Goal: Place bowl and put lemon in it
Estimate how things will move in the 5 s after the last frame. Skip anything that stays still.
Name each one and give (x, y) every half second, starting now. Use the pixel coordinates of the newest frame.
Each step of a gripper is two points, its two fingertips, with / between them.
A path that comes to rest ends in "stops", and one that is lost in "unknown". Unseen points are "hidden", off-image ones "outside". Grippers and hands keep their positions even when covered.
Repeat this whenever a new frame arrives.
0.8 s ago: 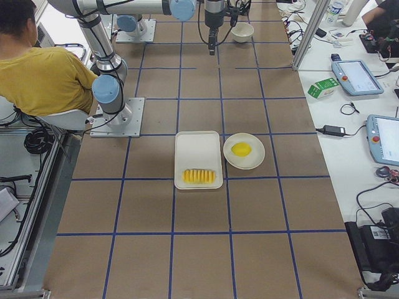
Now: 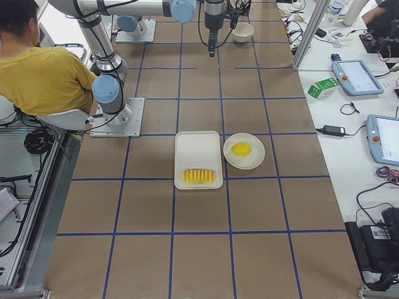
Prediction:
white bowl: (242, 32) hidden hidden (242, 32) (241, 31) (241, 31) (239, 32) (231, 44) (227, 51) (225, 57) (223, 61)
yellow lemon: (241, 149) (241, 149) (241, 149) (241, 149) (241, 149) (241, 149) (241, 147) (241, 129) (237, 106) (233, 81) (229, 61)
left gripper: (212, 57)/(212, 50) (220, 85)/(221, 78) (229, 113)/(230, 106) (238, 141)/(239, 134) (241, 152)/(242, 144) (241, 154)/(242, 146) (240, 153)/(242, 145) (240, 135)/(241, 127) (236, 112)/(238, 104) (231, 87)/(233, 79) (227, 67)/(229, 59)
right gripper: outside outside outside (241, 26)/(241, 22) (240, 26)/(240, 23) (240, 27)/(240, 23) (238, 29)/(238, 26) (230, 40)/(230, 37) (227, 46)/(227, 43) (224, 50)/(224, 46) (222, 49)/(222, 46)

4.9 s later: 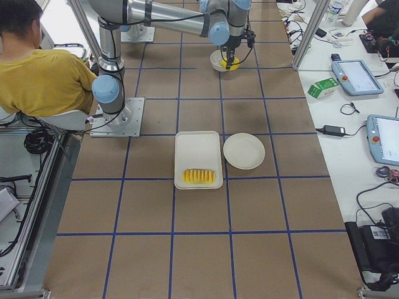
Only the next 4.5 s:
yellow lemon: (230, 63) (226, 55) (223, 51) (224, 56) (224, 58) (223, 60) stops
left gripper: (228, 69)/(230, 62) (224, 61)/(226, 54) (222, 57)/(223, 50) (223, 61)/(224, 54) (223, 62)/(224, 56) (223, 64)/(224, 58) (222, 64)/(223, 58) (221, 63)/(221, 57) (219, 62)/(220, 56) (218, 61)/(219, 55)
right gripper: (223, 52)/(223, 49) (221, 42)/(221, 38) (221, 35)/(221, 31) stops

